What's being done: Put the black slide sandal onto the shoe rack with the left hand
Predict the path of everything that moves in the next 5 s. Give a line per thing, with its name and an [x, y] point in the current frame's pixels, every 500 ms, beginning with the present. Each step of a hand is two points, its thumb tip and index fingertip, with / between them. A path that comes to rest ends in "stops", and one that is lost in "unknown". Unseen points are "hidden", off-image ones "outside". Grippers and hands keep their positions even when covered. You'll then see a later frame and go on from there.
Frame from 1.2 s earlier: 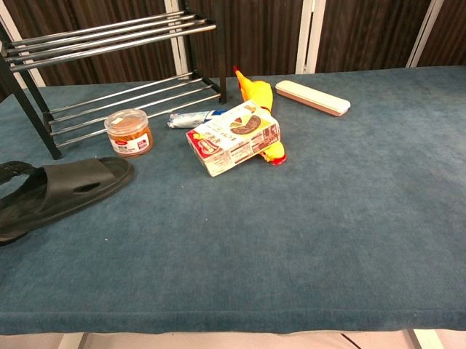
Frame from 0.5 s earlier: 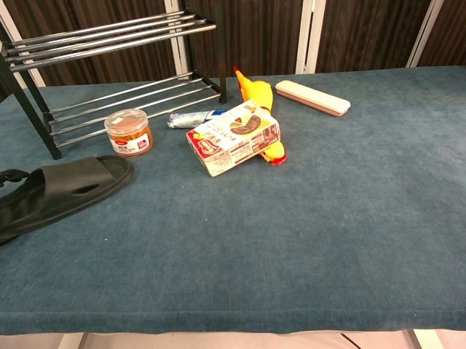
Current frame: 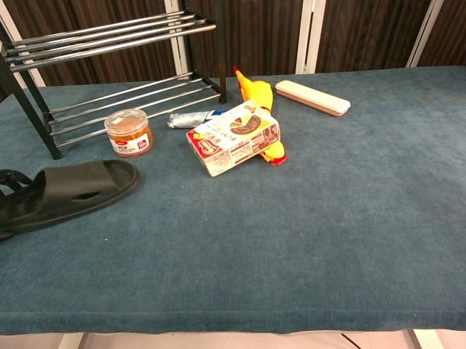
black slide sandal: [58, 196] [112, 144] [173, 93] [195, 20] [166, 4] [133, 4] [112, 7] [107, 22] [107, 26] stops
left robot hand: [12, 235]/[34, 184] [62, 186]/[83, 133] [119, 136]/[138, 83] [165, 61]/[162, 22] [145, 36]/[139, 2] [113, 29]/[112, 0] [92, 30]/[95, 0] [92, 36]/[94, 3] [109, 24]/[100, 1] [116, 18]/[104, 0] [109, 24]/[99, 1]

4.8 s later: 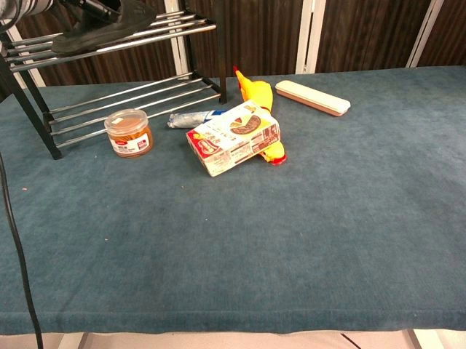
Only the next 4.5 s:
black slide sandal: [108, 26] [108, 26] [108, 27] [112, 26] [137, 21] [146, 17] [151, 15] [160, 16] [167, 16] [168, 17]
black metal shoe rack: [116, 71] [116, 71] [116, 71] [119, 71] [131, 69] stops
left robot hand: [118, 16]/[105, 0] [95, 36]/[90, 3] [77, 30]/[76, 0] [82, 42]/[81, 7] [106, 33]/[102, 3] [122, 28]/[114, 1] [149, 23]/[143, 1] [175, 19]/[163, 0] [192, 16]/[179, 0] outside

